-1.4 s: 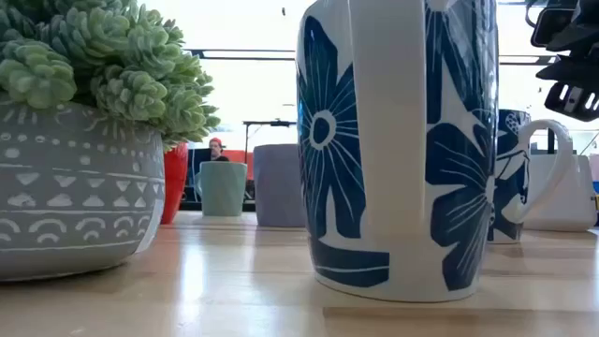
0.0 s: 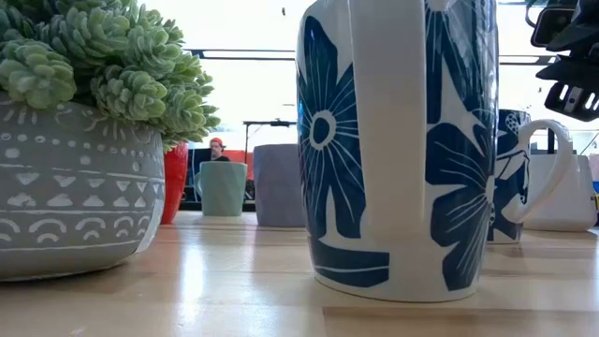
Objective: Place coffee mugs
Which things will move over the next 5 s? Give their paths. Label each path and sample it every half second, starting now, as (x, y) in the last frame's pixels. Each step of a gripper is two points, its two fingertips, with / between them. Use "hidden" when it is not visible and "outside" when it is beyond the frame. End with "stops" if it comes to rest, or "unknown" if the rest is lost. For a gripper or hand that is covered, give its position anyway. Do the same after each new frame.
right gripper: (536, 75)/(547, 48) (531, 76)/(541, 50) (526, 77)/(536, 52) (516, 79)/(524, 56) (494, 47)/(500, 24) (475, 11)/(481, 1) outside outside outside outside (537, 162)/(556, 160)

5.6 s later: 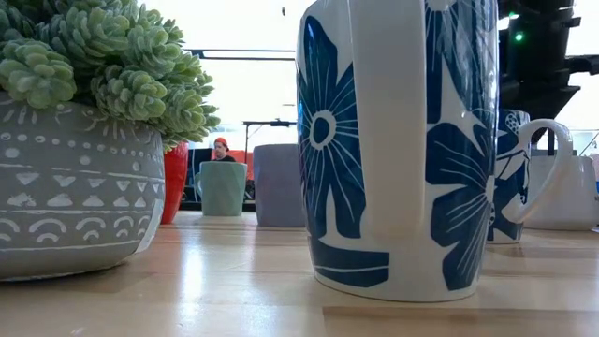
white mug: (562, 193) (562, 193) (564, 192) (546, 182) (504, 143) hidden hidden hidden hidden hidden hidden
right gripper: (533, 144)/(543, 146) (534, 170)/(548, 168) (528, 189)/(545, 185) (517, 179)/(523, 176) (477, 140)/(483, 138) outside outside outside outside outside outside

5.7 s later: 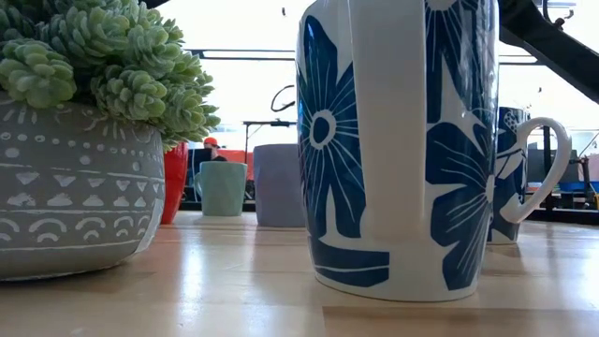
left gripper: outside outside outside outside outside outside outside (231, 102)/(221, 106) (233, 117)/(222, 121) (236, 143)/(224, 146) (239, 168)/(226, 171)
right gripper: outside outside outside outside (466, 61)/(476, 44) (463, 30)/(473, 12) (462, 26)/(471, 8) (463, 31)/(472, 12) (463, 36)/(472, 17) (462, 42)/(471, 22) (461, 48)/(470, 28)

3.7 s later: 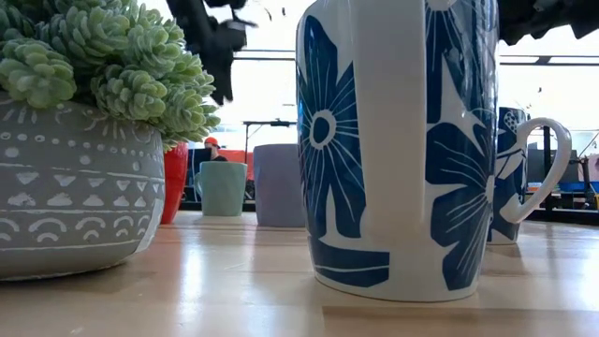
mint green mug: (222, 188) (222, 188) (222, 188) (221, 188) (219, 188) (218, 187) (217, 187) (239, 130) (281, 74) (303, 80) hidden
left gripper: (231, 102)/(221, 106) (234, 128)/(223, 131) (237, 153)/(225, 156) (238, 171)/(227, 173) (235, 178)/(228, 178) (233, 185)/(230, 183) (232, 187)/(230, 185) (254, 127)/(251, 125) (292, 68)/(289, 67) (320, 71)/(317, 70) outside
right gripper: (463, 33)/(473, 13) (462, 39)/(472, 19) (461, 44)/(471, 25) (460, 49)/(470, 29) (460, 52)/(469, 32) (459, 55)/(468, 35) (459, 56)/(468, 36) (459, 54)/(468, 35) (459, 37)/(468, 18) (469, 9)/(477, 0) (484, 14)/(494, 1)

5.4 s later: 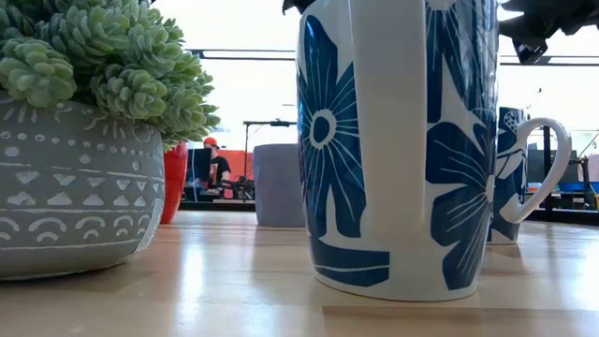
left gripper: outside outside outside outside outside outside outside outside (310, 45)/(298, 51) (211, 47)/(198, 37) outside
right gripper: (489, 26)/(502, 6) (489, 28)/(502, 7) (490, 29)/(503, 7) (490, 29)/(503, 7) (490, 29)/(503, 7) (490, 29)/(503, 7) (491, 31)/(504, 9) (488, 25)/(500, 6) (482, 13)/(493, 0) (470, 7)/(480, 0) (459, 21)/(469, 0)

